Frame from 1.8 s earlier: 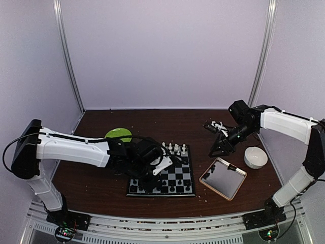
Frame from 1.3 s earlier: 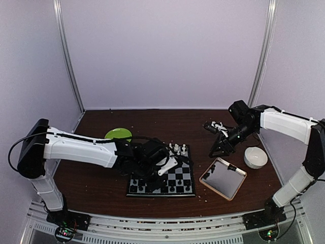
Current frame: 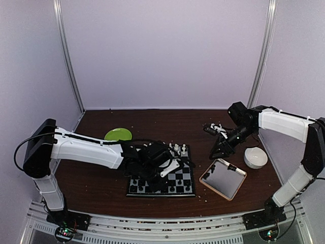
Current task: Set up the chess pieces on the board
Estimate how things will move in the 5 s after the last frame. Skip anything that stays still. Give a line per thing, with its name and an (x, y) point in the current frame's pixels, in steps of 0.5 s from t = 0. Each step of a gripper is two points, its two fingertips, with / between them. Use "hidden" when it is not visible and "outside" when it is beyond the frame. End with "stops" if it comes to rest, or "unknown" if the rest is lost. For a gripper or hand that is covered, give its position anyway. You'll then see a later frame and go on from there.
black chess queen: (232, 168) (232, 168) (232, 168) (232, 168) (232, 168) (232, 168) (231, 168) (228, 167) (219, 165) (211, 168) (211, 174)
robot's left gripper: (164, 183)/(167, 187) (162, 167)/(167, 173) (157, 137)/(164, 142) (156, 139)/(164, 142) (155, 140)/(163, 142) (156, 141)/(163, 143) (157, 143)/(164, 146) (158, 144)/(165, 146) (171, 158)/(175, 163) (195, 162)/(195, 173) (203, 171)/(201, 181)
robot's right gripper: (210, 158)/(211, 153) (211, 157)/(212, 152) (225, 153)/(227, 148) (235, 167)/(238, 161) (235, 171)/(238, 166) (232, 172)/(235, 167) (230, 173)/(232, 169) (229, 171)/(230, 169) (221, 162)/(222, 161) (211, 174)/(211, 173) (211, 180)/(210, 179)

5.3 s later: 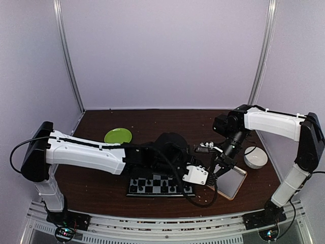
black chess queen: (212, 175) (213, 177) (212, 177) (206, 172) (191, 149) (192, 146) (192, 146) (192, 146) (191, 148) (182, 153) (163, 175)
robot's left gripper: (206, 169)/(203, 179) (206, 172)/(203, 180) (205, 174)/(204, 178) (193, 170)/(193, 174) (187, 149)/(189, 151) (190, 146)/(192, 148) (190, 146)/(192, 149) (191, 146)/(193, 149) (188, 146)/(193, 151) (135, 106)/(144, 110) (104, 101)/(112, 103)
robot's right gripper: (211, 180)/(210, 180) (211, 182)/(211, 181) (211, 182)/(210, 181) (215, 158)/(213, 154) (207, 137)/(207, 131) (198, 147)/(198, 141) (196, 147)/(196, 144) (195, 146)/(195, 144) (195, 145)/(195, 144) (188, 147)/(188, 145) (161, 176)/(161, 174)

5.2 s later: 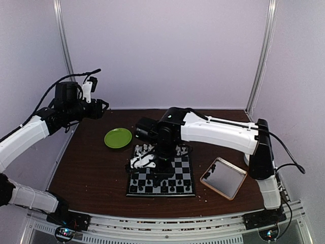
robot's left gripper: (100, 104)/(109, 105) (96, 99)/(105, 101) (98, 100)/(106, 101) (99, 100)/(107, 102) (100, 101)/(108, 103) (107, 107)/(114, 108) (130, 112)/(136, 116) (152, 125)/(158, 129) (153, 127)/(160, 130) stops
robot's right gripper: (156, 182)/(156, 180) (159, 187)/(159, 186) (158, 189)/(157, 187) (156, 188)/(156, 186) (156, 190)/(156, 183) (173, 163)/(173, 155) (215, 163)/(218, 158) (213, 165)/(215, 161) (212, 167)/(216, 162) (212, 169)/(215, 164) (215, 169)/(219, 162)

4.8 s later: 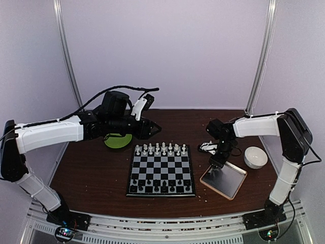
black chess bishop: (213, 167) (216, 165) (216, 164) (216, 164) (216, 165) (215, 165) (214, 169) (214, 177) (211, 176) (203, 173) (201, 177)
robot's left gripper: (154, 126)/(161, 129) (155, 126)/(162, 130) (156, 127)/(162, 130) (156, 127)/(163, 131) (155, 129)/(162, 133) (154, 128)/(161, 132) (151, 126)/(158, 130) (152, 127)/(159, 131) (156, 132)/(163, 138) (184, 168)/(183, 181) (198, 168)/(196, 180)
robot's right gripper: (214, 169)/(218, 163) (219, 167)/(222, 162) (218, 165)/(220, 162) (217, 165)/(220, 162) (217, 168)/(219, 166) (215, 166)/(217, 163) (217, 172)/(217, 171) (216, 180)/(217, 177) (216, 179)/(216, 177) (203, 174)/(203, 173) (203, 182)/(202, 182)

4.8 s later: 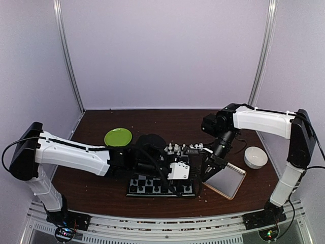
black chess bishop: (200, 177) (202, 177) (203, 177) (204, 175) (203, 171) (197, 163) (191, 153) (192, 147) (191, 147) (191, 148) (190, 150)
robot's left gripper: (193, 169)/(191, 181) (201, 170)/(199, 182) (202, 171)/(200, 182) (202, 173)/(201, 179) (201, 173)/(201, 177) (191, 164)/(192, 168) (189, 149)/(191, 151) (188, 147)/(189, 148) (187, 147)/(189, 148) stops
robot's right gripper: (203, 180)/(202, 180) (203, 183)/(203, 182) (204, 183)/(204, 182) (204, 181)/(204, 180) (204, 179)/(203, 178) (211, 160)/(209, 159) (206, 149)/(207, 143) (195, 144)/(197, 138) (192, 146)/(193, 142) (191, 148)/(191, 145) (192, 147)/(192, 146)

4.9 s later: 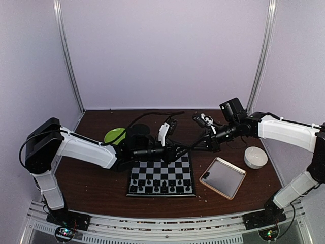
black chess bishop: (191, 148) (186, 155) (182, 165) (182, 188) stops
robot's left gripper: (186, 147)/(189, 149) (165, 134)/(170, 140) (121, 98)/(129, 103) (105, 102)/(115, 107) (106, 102)/(115, 107) (107, 102)/(116, 107) (108, 103)/(117, 108) (109, 104)/(118, 109) (110, 104)/(119, 110) (115, 107)/(123, 113) (124, 109)/(130, 114)
robot's right gripper: (191, 148)/(191, 147) (196, 142)/(196, 140) (184, 168)/(183, 166) (184, 187)/(184, 186) (183, 188)/(182, 186) (182, 188)/(182, 187) (182, 189)/(182, 187) (183, 189)/(182, 186) (183, 188)/(182, 182) (209, 162)/(209, 157) (212, 170)/(211, 165)

